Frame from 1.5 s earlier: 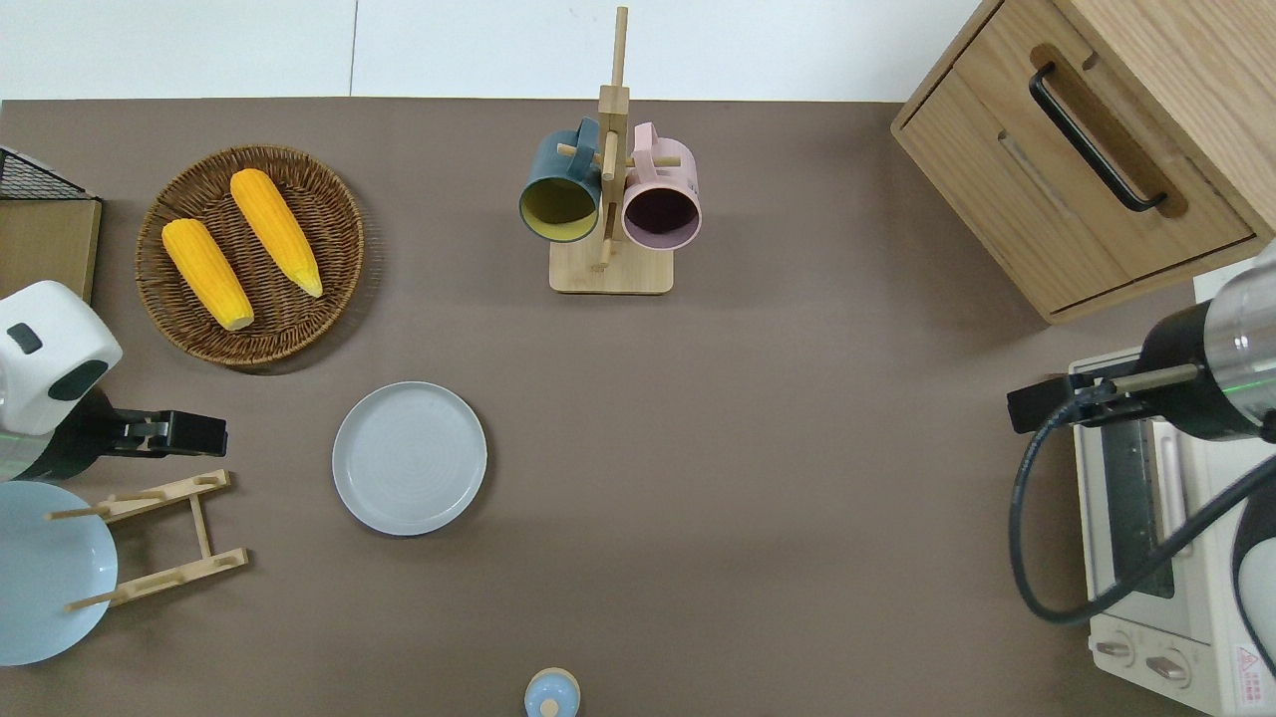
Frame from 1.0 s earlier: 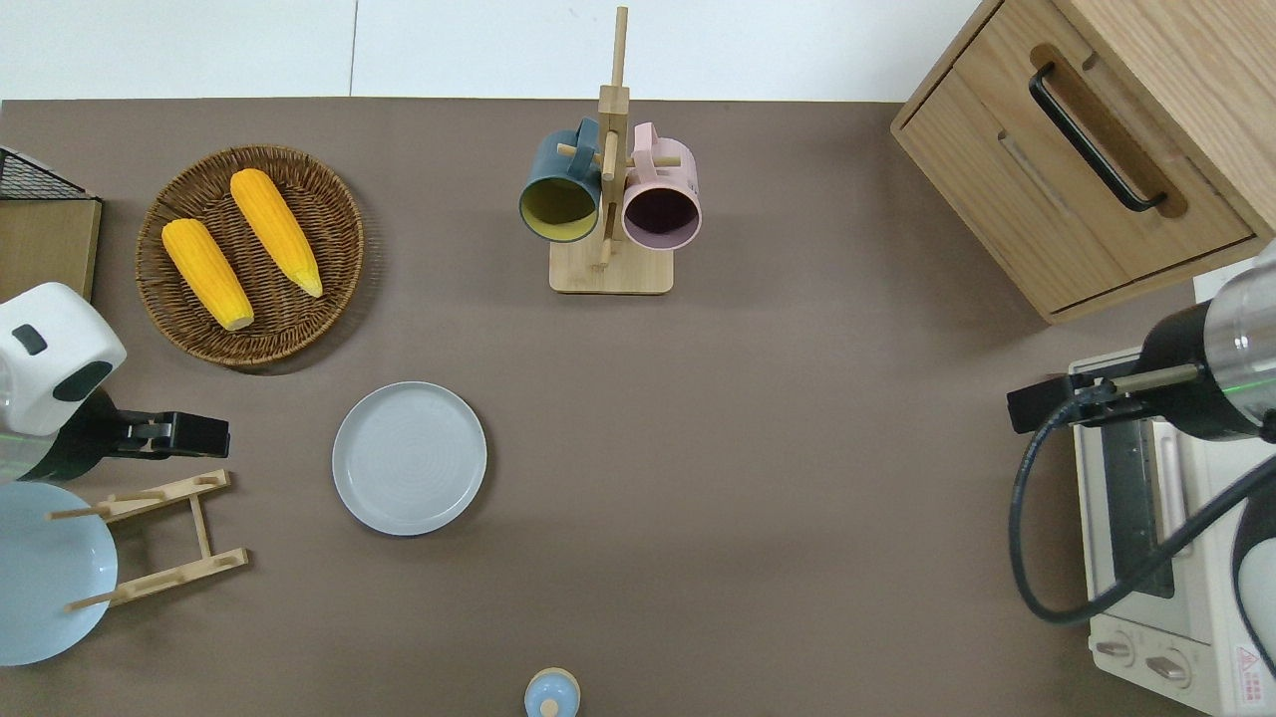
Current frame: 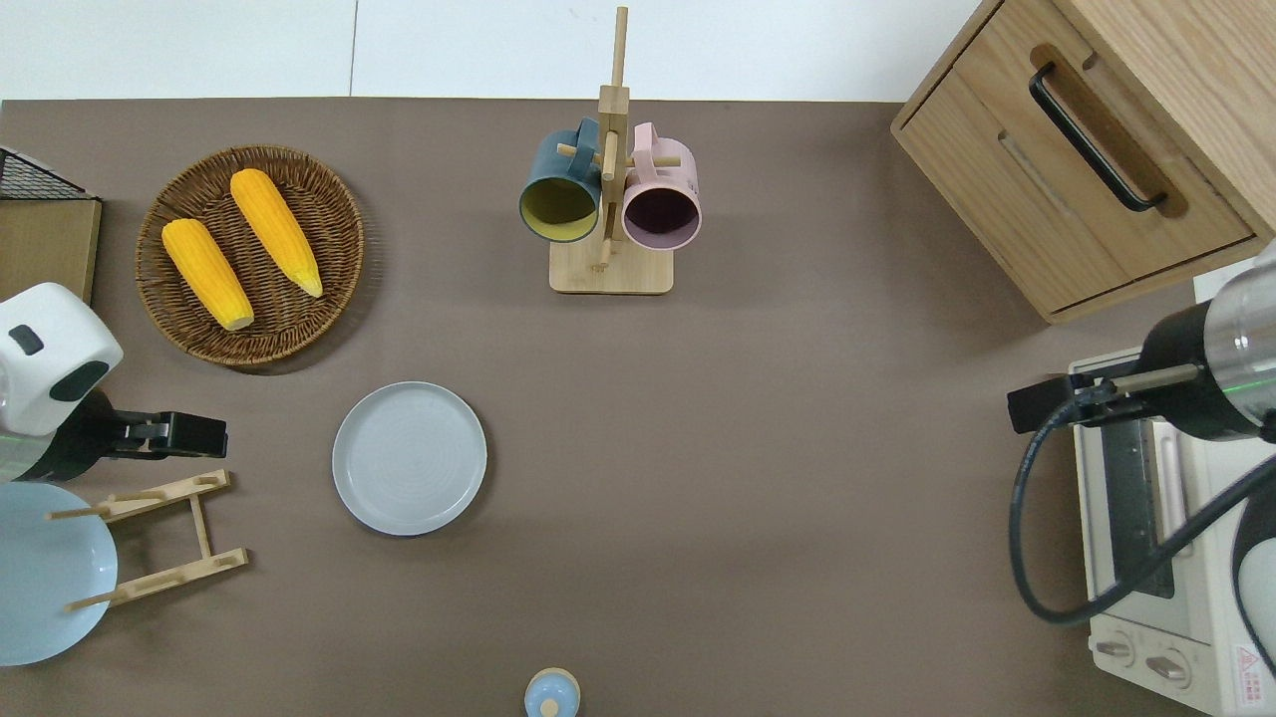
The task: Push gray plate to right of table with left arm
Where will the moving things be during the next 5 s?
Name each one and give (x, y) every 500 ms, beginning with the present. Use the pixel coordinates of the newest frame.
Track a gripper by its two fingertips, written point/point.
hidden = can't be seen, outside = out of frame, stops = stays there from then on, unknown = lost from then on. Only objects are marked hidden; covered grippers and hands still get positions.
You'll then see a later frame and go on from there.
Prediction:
gray plate: (409, 458) (409, 458) (409, 458) (409, 458) (409, 458) (409, 458) (409, 458) (409, 458) (410, 459) (414, 462) (458, 463)
robot's left gripper: (221, 447)/(122, 450) (228, 448)/(130, 451) (257, 449)/(165, 455) (281, 456)/(194, 463) (302, 469)/(221, 476) (319, 474)/(241, 484) (349, 482)/(276, 492) (360, 482)/(290, 493) (370, 481)/(326, 490) (353, 481)/(348, 482) (387, 483)/(384, 484)

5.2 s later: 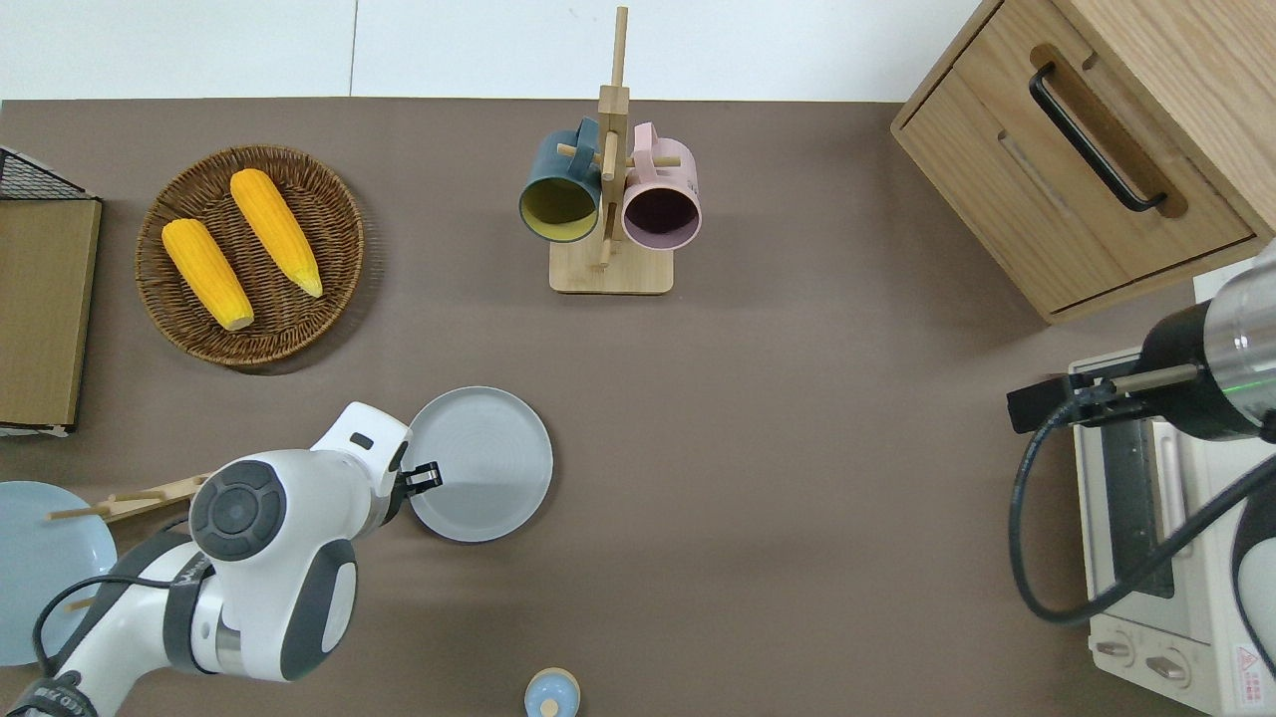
gray plate: (476, 464) (540, 464) (604, 464) (662, 461) (720, 457) (775, 454) (799, 454) (819, 453) (825, 447) stops
robot's left gripper: (413, 487)/(411, 488) (481, 497)/(479, 498) (542, 498)/(540, 499) (612, 499)/(610, 500) (678, 493)/(676, 495) (721, 496)/(719, 497) (749, 495)/(747, 496) (761, 494)/(759, 496) (773, 479)/(739, 503) (746, 432)/(688, 471) (640, 376)/(567, 411)

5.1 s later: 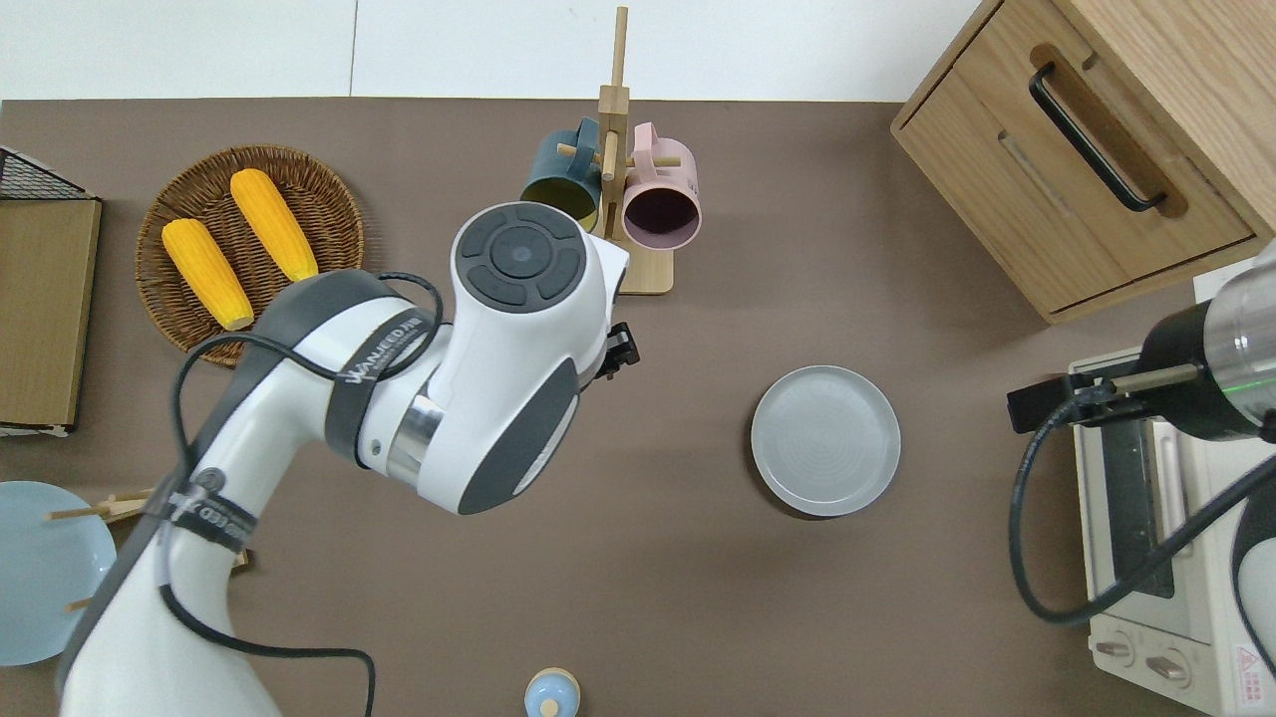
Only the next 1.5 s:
robot's left gripper: (603, 373)/(525, 404) (423, 352)/(326, 365) (234, 354)/(129, 365) (190, 405)/(80, 413)

